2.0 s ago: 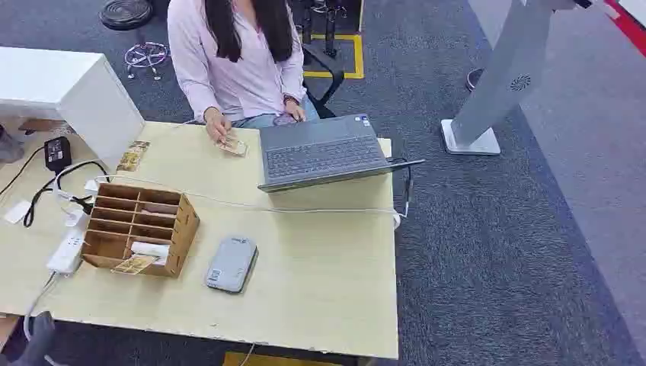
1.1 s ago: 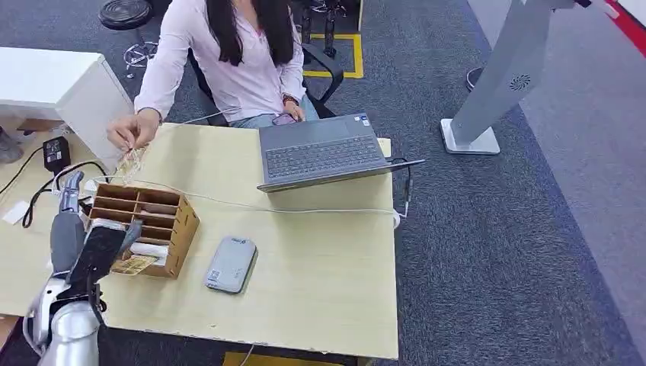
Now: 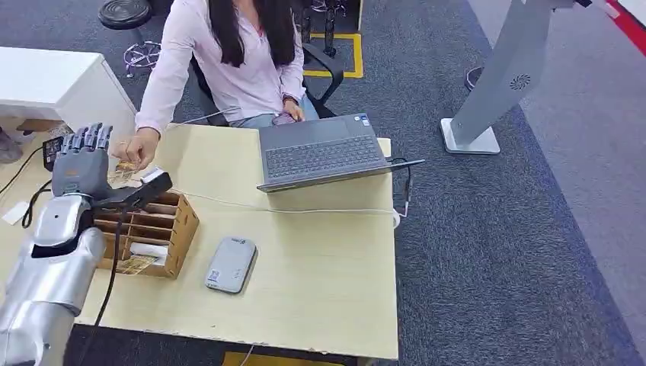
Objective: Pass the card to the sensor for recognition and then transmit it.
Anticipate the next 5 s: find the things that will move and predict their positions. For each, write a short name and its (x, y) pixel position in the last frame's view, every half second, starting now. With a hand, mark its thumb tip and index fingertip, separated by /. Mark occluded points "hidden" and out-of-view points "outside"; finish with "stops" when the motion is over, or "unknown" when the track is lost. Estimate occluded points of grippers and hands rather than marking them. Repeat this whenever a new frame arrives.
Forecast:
pale printed card: (122, 175) (118, 176) (111, 165) (150, 178) (188, 192) (222, 207) (230, 224) (236, 238) (237, 246) (236, 246) (210, 207)
robot hand: (132, 189)/(109, 126) (128, 188)/(107, 128) (111, 170)/(109, 156) (150, 183)/(150, 169) (188, 197)/(190, 182) (222, 210)/(226, 196) (230, 227)/(235, 214) (236, 241)/(241, 228) (237, 248)/(242, 236) (236, 249)/(241, 236) (211, 211)/(216, 200)
human hand on the left: (138, 168)/(130, 165) (135, 169)/(127, 166) (131, 167)/(124, 164) (181, 149)/(177, 150) (231, 131)/(230, 136) (276, 114)/(274, 122) (274, 119)/(273, 126) (274, 119)/(273, 126) (274, 120)/(273, 127) (274, 120)/(273, 127) (268, 113)/(267, 121)

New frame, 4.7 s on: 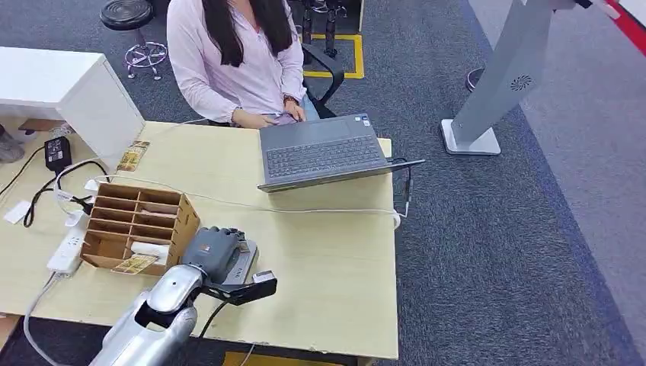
pale printed card: (236, 246) (193, 181) (169, 151) (158, 146) (212, 162) (214, 169) (216, 176) stops
robot hand: (236, 249)/(241, 237) (194, 187)/(199, 175) (168, 159)/(171, 147) (152, 154)/(154, 141) (167, 196)/(157, 136) (153, 246)/(141, 190) (138, 297)/(124, 243) (122, 295)/(107, 240) (106, 294)/(89, 237) (106, 287)/(90, 230) (120, 284)/(108, 228)
human hand on the left: (275, 120)/(273, 127) (264, 108)/(263, 117) (224, 119)/(219, 127) (165, 147)/(152, 152) (216, 144)/(214, 154) (260, 125)/(264, 134) (305, 107)/(314, 115) (288, 114)/(292, 121) (272, 120)/(270, 127) stops

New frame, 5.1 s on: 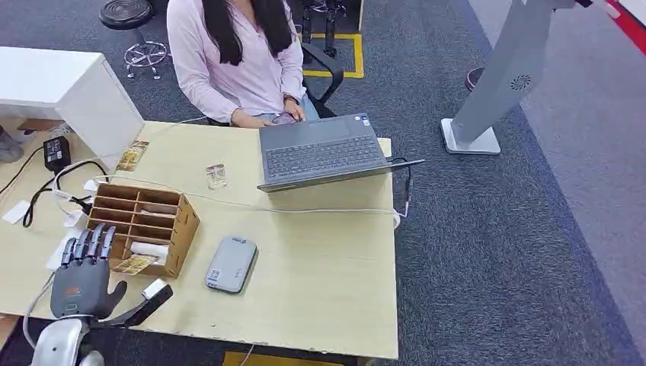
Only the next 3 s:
yellow printed card: (133, 264) (133, 264) (133, 264) hidden hidden hidden (128, 201)
small white block: (149, 253) (149, 253) (149, 253) (148, 256) (147, 259) (147, 247) (146, 235)
robot hand: (123, 283)/(112, 227) (135, 283)/(125, 227) (143, 281)/(136, 229) (139, 273)/(137, 241) (135, 266)/(139, 253) (133, 241)/(134, 227) (130, 216)/(129, 202)

